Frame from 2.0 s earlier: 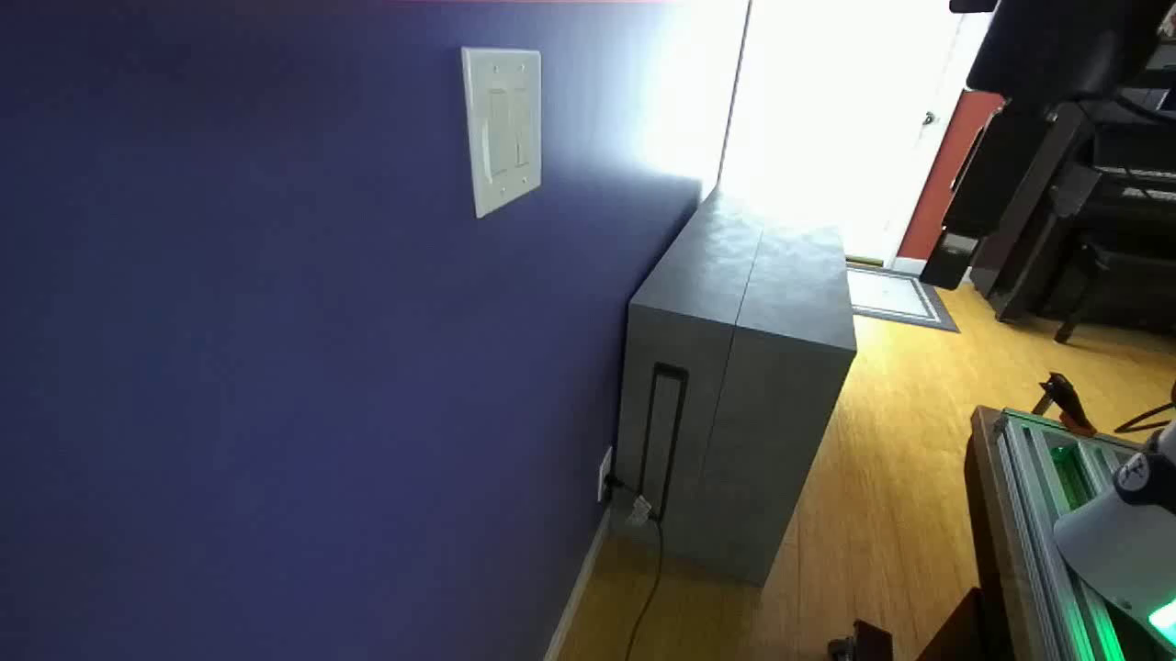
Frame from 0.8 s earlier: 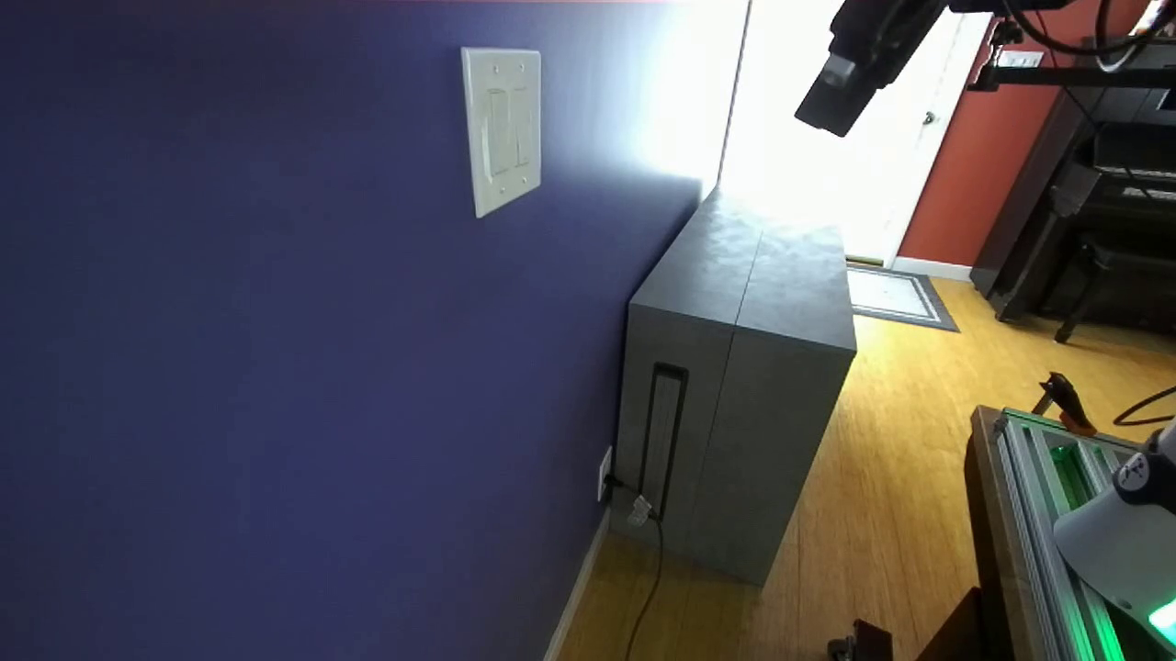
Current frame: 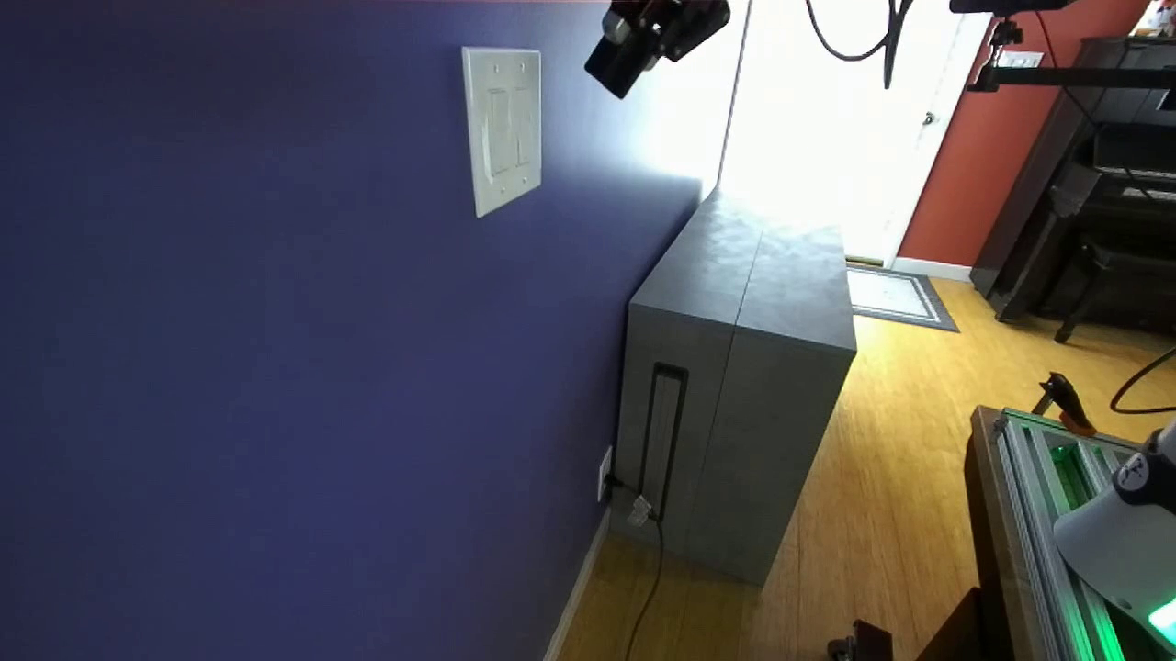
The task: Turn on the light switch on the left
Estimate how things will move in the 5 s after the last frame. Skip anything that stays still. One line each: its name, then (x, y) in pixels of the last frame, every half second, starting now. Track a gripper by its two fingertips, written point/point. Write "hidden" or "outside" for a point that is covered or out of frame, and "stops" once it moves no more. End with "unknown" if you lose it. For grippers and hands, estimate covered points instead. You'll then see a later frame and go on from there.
gripper: (607, 84)/(591, 69) (538, 94)/(538, 93) (507, 92)/(507, 91) (506, 93)/(506, 92) (515, 116)/(514, 115) (507, 101)/(507, 101) (512, 111)/(511, 111) (525, 98)/(524, 97) (533, 67)/(532, 66) (530, 78)/(529, 77) (519, 97)/(519, 97)

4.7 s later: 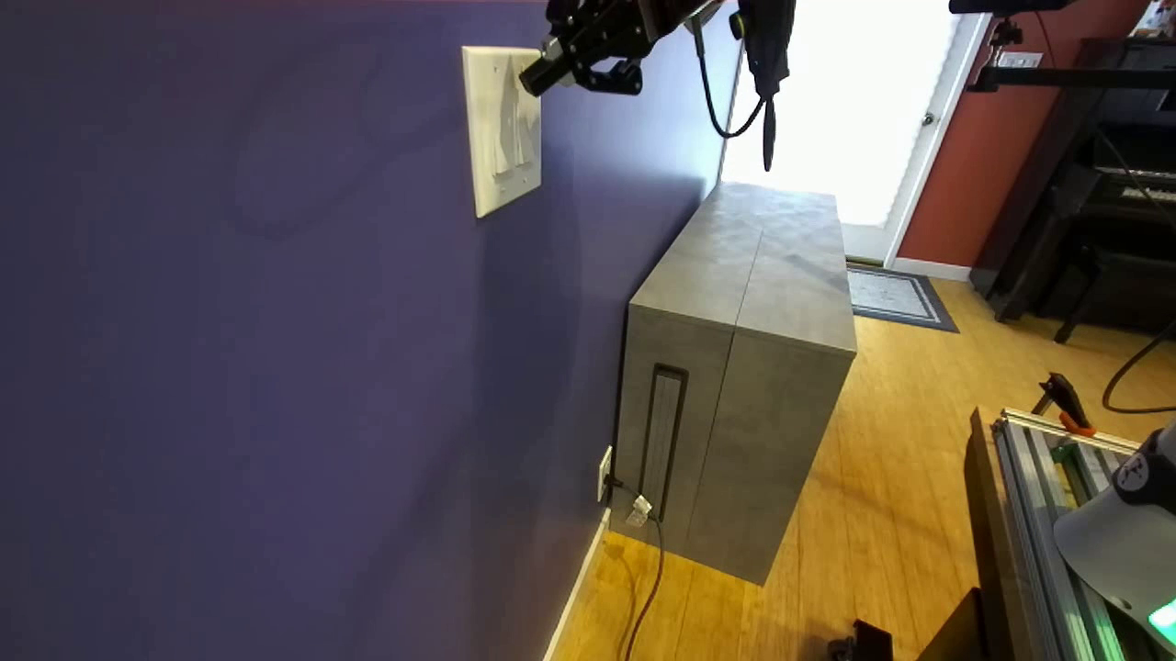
gripper: (524, 84)/(524, 83) (515, 101)/(515, 100) (512, 103)/(512, 102) (513, 113)/(513, 112) (515, 110)/(515, 109) (512, 109)/(512, 108) (511, 112)/(511, 111) (512, 119)/(511, 118) (512, 127)/(511, 126) (512, 135)/(512, 134) (519, 102)/(518, 101)

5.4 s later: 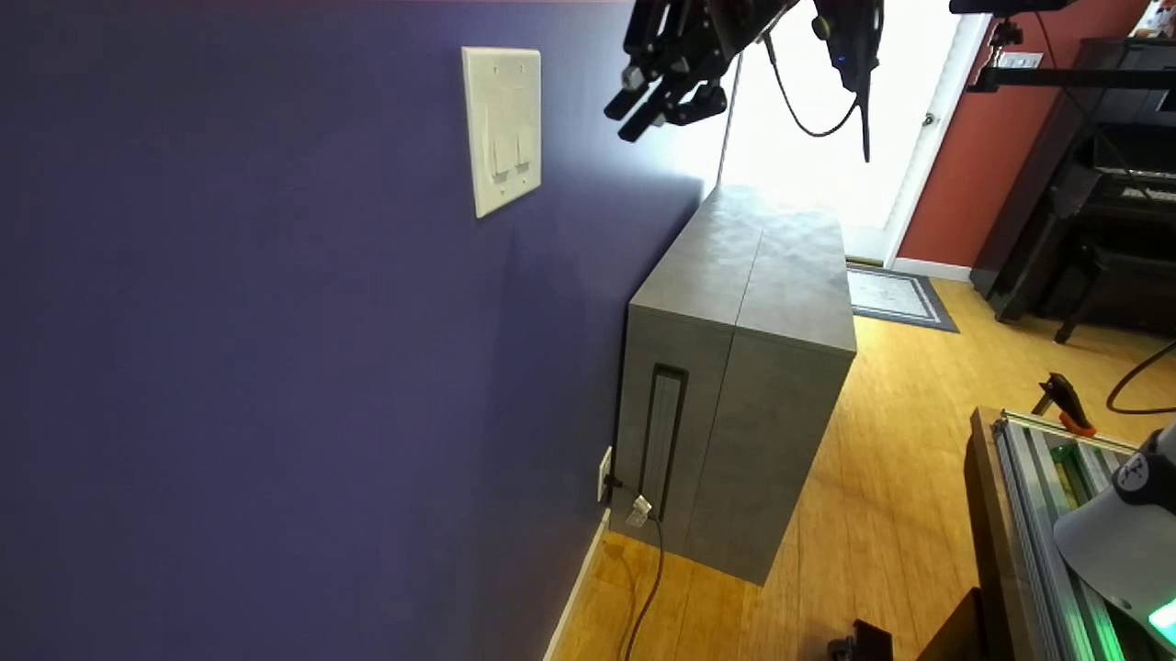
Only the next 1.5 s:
gripper: (621, 134)/(609, 116) (789, 123)/(761, 91) (968, 38)/(968, 23) unknown

